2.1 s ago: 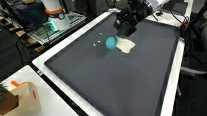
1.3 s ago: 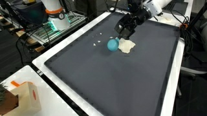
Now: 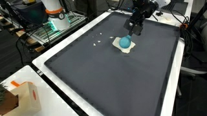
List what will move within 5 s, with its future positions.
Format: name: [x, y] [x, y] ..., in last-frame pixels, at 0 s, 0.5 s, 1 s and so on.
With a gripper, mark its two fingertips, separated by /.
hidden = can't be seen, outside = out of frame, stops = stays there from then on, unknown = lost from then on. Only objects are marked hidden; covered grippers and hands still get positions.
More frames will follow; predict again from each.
blue spoon with dark handle: [127, 39] [131, 36] [136, 33] [139, 31] [140, 30] [139, 29] [138, 29] [136, 28] hidden hidden hidden
gripper: [128, 32]/[129, 35] [133, 29]/[134, 32] [136, 26]/[138, 28] [137, 26]/[140, 25] [136, 29]/[140, 26] [135, 30]/[138, 26] [132, 32]/[136, 27] [130, 33]/[134, 27] [127, 33]/[131, 27] [126, 34]/[129, 28] [128, 34]/[132, 28]

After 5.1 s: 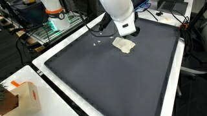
blue spoon with dark handle: hidden [137, 28] [138, 27] [140, 25] [138, 21] [136, 16] [134, 11] [133, 6] [131, 4] [130, 3] [128, 6]
gripper: [128, 34]/[132, 28] [131, 33]/[135, 27] [131, 32]/[135, 26] [133, 29]/[137, 22] [131, 25]/[136, 18] [128, 17]/[134, 12] [126, 8]/[133, 4] outside outside outside outside

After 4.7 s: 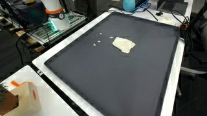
blue spoon with dark handle: [129, 2] [127, 9] [123, 20] hidden hidden hidden hidden [122, 42] stops
gripper: outside [120, 5]/[126, 2] [117, 25]/[121, 19] [116, 36]/[118, 29] [117, 40]/[118, 34] [118, 45]/[120, 39] [117, 46]/[120, 40] [116, 47]/[120, 41] stops

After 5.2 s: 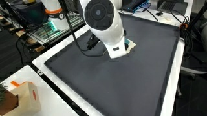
blue spoon with dark handle: [124, 43] [123, 43] [124, 43] [123, 43] [124, 43] hidden hidden [125, 28] [122, 21] [121, 16] [123, 12]
gripper: [117, 49]/[120, 43] [116, 49]/[120, 43] [117, 49]/[120, 43] [116, 49]/[120, 43] [117, 48]/[121, 43] [117, 46]/[121, 40] [118, 40]/[121, 34] [120, 31]/[124, 25] [116, 20]/[121, 16] [115, 12]/[120, 9] [118, 6]/[123, 5]

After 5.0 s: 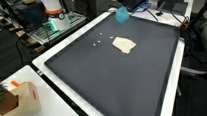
blue spoon with dark handle: [123, 12] [125, 11] [126, 10] [123, 14] [118, 20] [113, 24] [115, 31] [116, 34] [118, 37] [121, 37] [126, 37]
gripper: [118, 6]/[123, 5] [123, 2]/[127, 2] [123, 2]/[127, 2] [121, 3]/[127, 5] [116, 8]/[121, 13] [111, 12]/[116, 19] [114, 20]/[119, 26] [116, 24]/[120, 30] [118, 27]/[122, 33] [122, 28]/[125, 33] [127, 27]/[129, 32]

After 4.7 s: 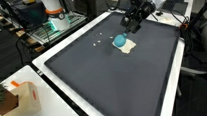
blue spoon with dark handle: [122, 37] [127, 37] [132, 37] [140, 37] [146, 34] [149, 32] [148, 28] [146, 27] [142, 27] [138, 28] [136, 28]
gripper: [123, 27]/[126, 33] [129, 27]/[130, 32] [135, 28]/[135, 32] [143, 28]/[142, 31] [149, 27]/[148, 30] [151, 25]/[150, 26] [148, 25]/[148, 24] [144, 27]/[145, 24] [140, 28]/[141, 24] [134, 30]/[136, 25] [130, 33]/[132, 27]

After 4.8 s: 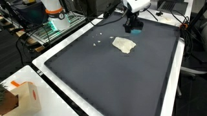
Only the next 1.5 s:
gripper: [131, 32]/[133, 26] [128, 34]/[131, 29] stops

